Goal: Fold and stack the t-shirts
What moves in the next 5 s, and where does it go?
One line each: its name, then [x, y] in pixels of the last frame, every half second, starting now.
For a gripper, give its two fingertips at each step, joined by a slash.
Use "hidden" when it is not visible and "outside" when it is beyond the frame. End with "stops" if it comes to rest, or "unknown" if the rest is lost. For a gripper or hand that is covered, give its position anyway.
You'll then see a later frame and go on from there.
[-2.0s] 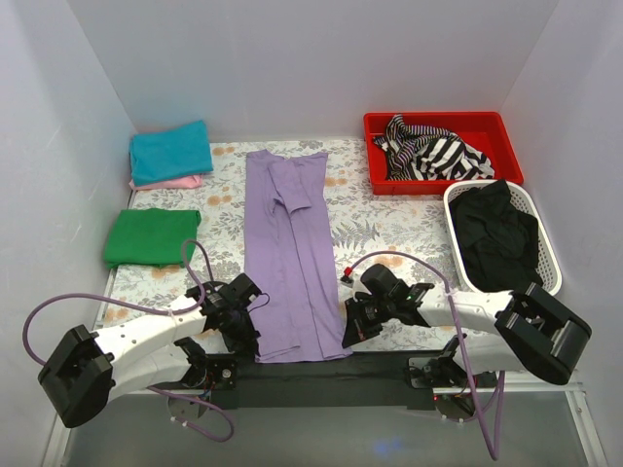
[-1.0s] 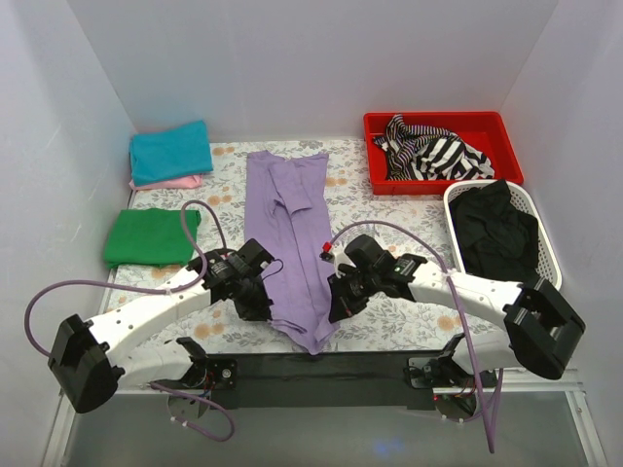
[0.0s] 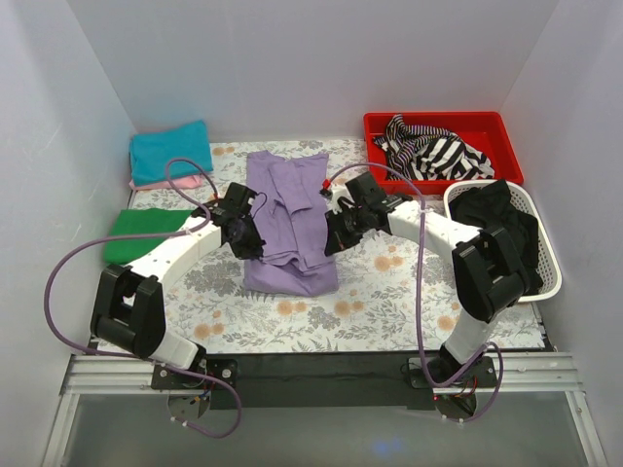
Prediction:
robot's left gripper: [259, 255]/[261, 254] [249, 238]/[250, 237] [241, 242]/[264, 229] [249, 215]/[273, 201] [259, 246]/[281, 231] [260, 230]/[283, 217] [256, 213]/[279, 202] [245, 220]/[270, 209] [241, 221]/[268, 212] [239, 223]/[266, 213] [238, 225]/[265, 216]
robot's right gripper: [326, 253]/[326, 253] [324, 237]/[324, 237] [317, 221]/[325, 218] [321, 219]/[329, 216] [309, 236]/[317, 233] [305, 221]/[314, 217] [315, 209]/[324, 205] [322, 225]/[331, 221] [316, 213]/[321, 211] [322, 219]/[328, 217] [322, 210]/[322, 210]

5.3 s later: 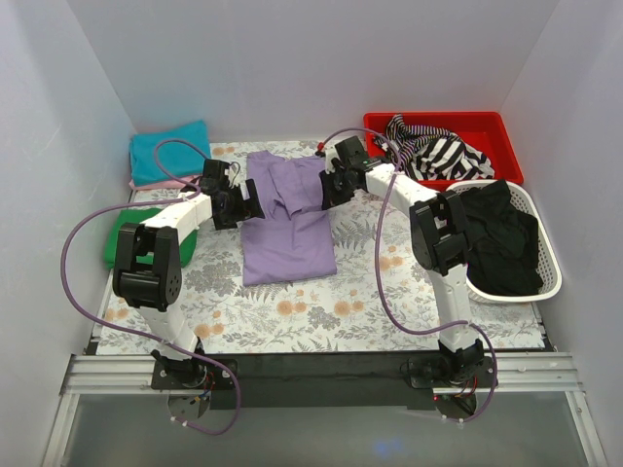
robot's left gripper: [237, 225]/[263, 216] [234, 224]/[261, 214] [258, 228]/[280, 217] [253, 232]/[276, 221] [247, 226]/[271, 217] [247, 212]/[272, 204] [243, 246]/[262, 229] [235, 270]/[254, 252] [240, 278]/[255, 261] [246, 278]/[258, 264] [249, 278]/[253, 274]
robot's right gripper: [324, 208]/[324, 208] [334, 209]/[341, 207] [307, 223]/[313, 220] [306, 221]/[312, 218] [313, 215]/[320, 213] [325, 207]/[334, 203] [345, 241]/[355, 236] [343, 249]/[353, 245] [335, 266]/[344, 264] [326, 266]/[333, 266] [322, 267]/[325, 267]

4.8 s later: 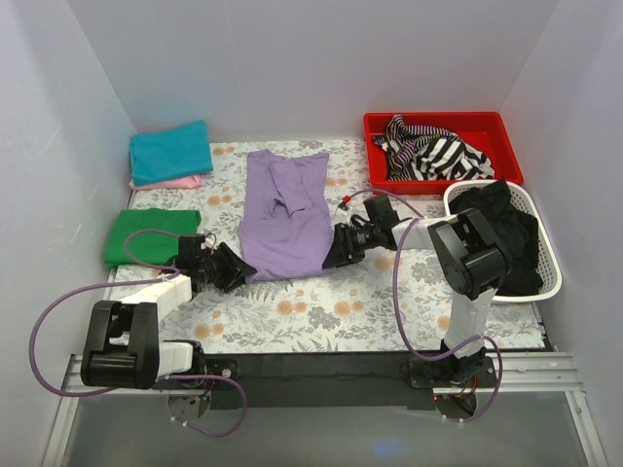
purple t-shirt: [287, 217] [288, 218] [300, 237] [307, 248] [305, 232] [306, 225] [307, 213] [312, 205] [316, 197] stops
robot's left gripper: [248, 279]/[255, 271] [253, 276]/[254, 275] [256, 287]/[257, 286] [257, 291]/[258, 290] [265, 246]/[266, 245] [271, 205]/[273, 204] [278, 185]/[279, 185] [291, 173]/[292, 172] [297, 157]/[298, 157] [292, 167]/[300, 154] [274, 145]/[283, 134]
robot's right gripper: [322, 266]/[329, 266] [323, 269]/[323, 269] [335, 288]/[335, 288] [339, 303]/[339, 303] [331, 243]/[331, 243] [335, 218]/[335, 218] [338, 201]/[338, 201] [350, 197]/[350, 197] [356, 189]/[356, 189] [331, 180]/[355, 179] [337, 158]/[361, 153]

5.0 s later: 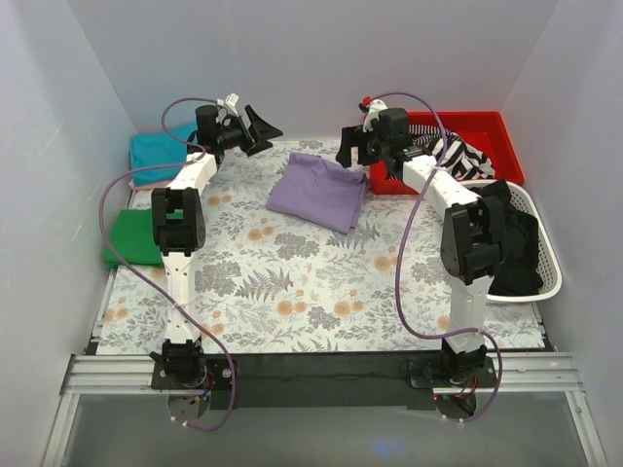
purple t-shirt: [317, 193] [317, 193] [318, 193] [319, 194] [312, 211] [319, 253] [325, 276] stops
robot's left gripper: [274, 145]/[283, 134] [307, 170]/[309, 158] [301, 173]/[307, 162] [293, 183]/[307, 174] [264, 177]/[286, 168] [253, 181]/[277, 174] [272, 205]/[292, 202] [295, 243]/[309, 238] [295, 246]/[311, 238] [294, 241]/[311, 234] [294, 238]/[311, 232]
robot's right gripper: [337, 158]/[361, 153] [321, 187]/[342, 183] [323, 184]/[345, 180] [322, 188]/[344, 182] [310, 207]/[332, 195] [316, 257]/[337, 240] [327, 250]/[353, 232] [332, 247]/[359, 236] [326, 260]/[350, 250] [338, 256]/[363, 248] [346, 246]/[372, 237]

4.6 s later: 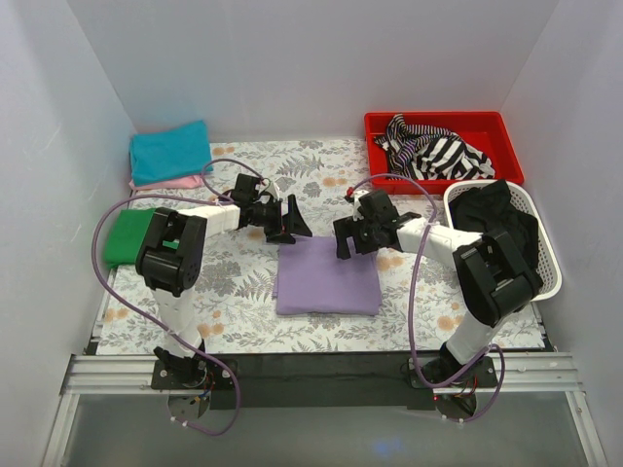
purple t-shirt: [328, 275] [329, 275] [329, 274] [329, 274] [328, 274] [328, 274] [334, 267] [342, 257] [351, 247] [278, 165] [233, 148]
robot's left gripper: [295, 241]/[311, 234] [294, 234]/[311, 228] [279, 245]/[299, 239] [272, 263]/[294, 255] [269, 281]/[290, 270] [268, 288]/[289, 277] [292, 276]/[316, 265] [325, 276]/[327, 275] [334, 222]/[336, 221] [253, 139]/[255, 139] [212, 125]/[215, 125]
robot's right gripper: [339, 254]/[364, 246] [349, 238]/[376, 229] [357, 278]/[383, 273] [356, 294]/[381, 292] [347, 293]/[367, 292] [357, 270]/[383, 266] [360, 271]/[387, 267] [363, 270]/[390, 265] [367, 263]/[395, 259] [355, 259]/[382, 253] [337, 264]/[360, 259]

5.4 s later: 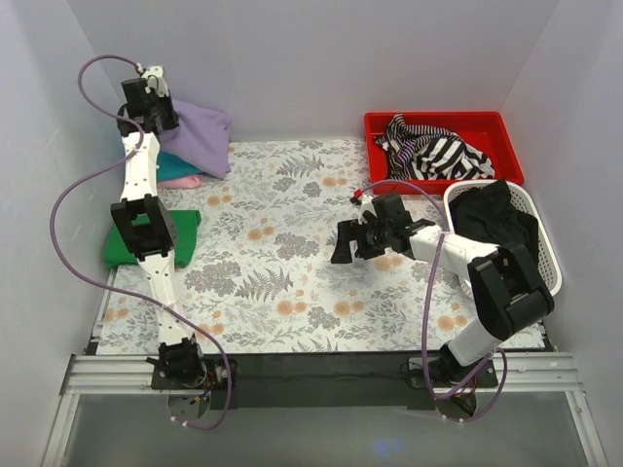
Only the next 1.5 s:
purple t-shirt: [196, 138] [180, 145] stops
robot's left gripper: [174, 117]/[177, 117] [143, 133]/[150, 132] [119, 133]/[151, 127] [232, 107]/[261, 103]
robot's right gripper: [332, 260]/[354, 254] [330, 264]/[351, 259] [330, 264]/[351, 259] [340, 223]/[367, 215]

